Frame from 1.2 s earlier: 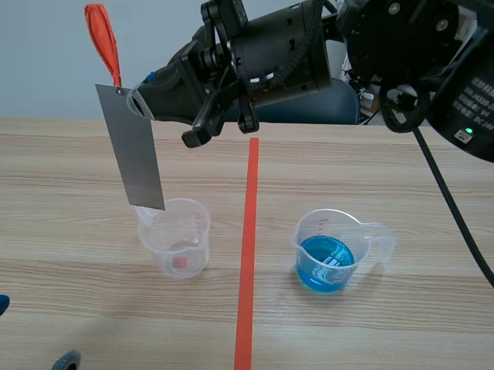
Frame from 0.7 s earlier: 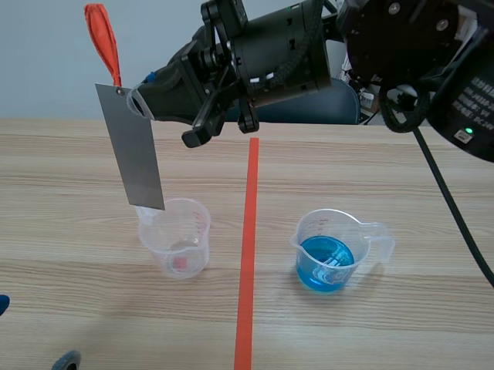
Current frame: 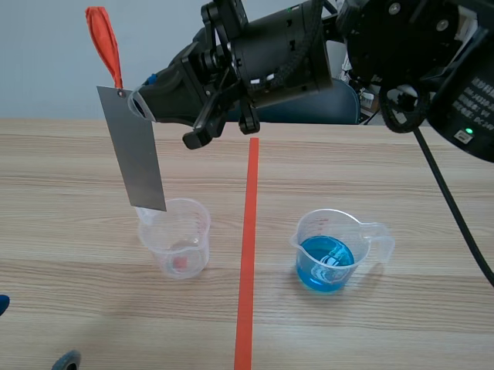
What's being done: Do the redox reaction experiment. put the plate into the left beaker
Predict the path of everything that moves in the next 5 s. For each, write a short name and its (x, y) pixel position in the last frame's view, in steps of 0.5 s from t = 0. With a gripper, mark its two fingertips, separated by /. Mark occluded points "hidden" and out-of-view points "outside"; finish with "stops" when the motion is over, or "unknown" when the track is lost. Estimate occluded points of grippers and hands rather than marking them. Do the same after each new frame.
metal plate with red ribbon: (134, 139) (149, 161) (160, 172) (166, 191) (163, 205) (159, 212) (158, 222) (158, 238) stops
robot's right gripper: (141, 100)/(141, 99) (151, 123)/(152, 122) (181, 140)/(181, 139) (170, 151)/(171, 151) (165, 179)/(166, 178) (160, 192)/(161, 191) (149, 214)/(168, 181) (159, 229)/(189, 173) (163, 224)/(192, 169) (157, 219)/(188, 164) (156, 219)/(187, 164)

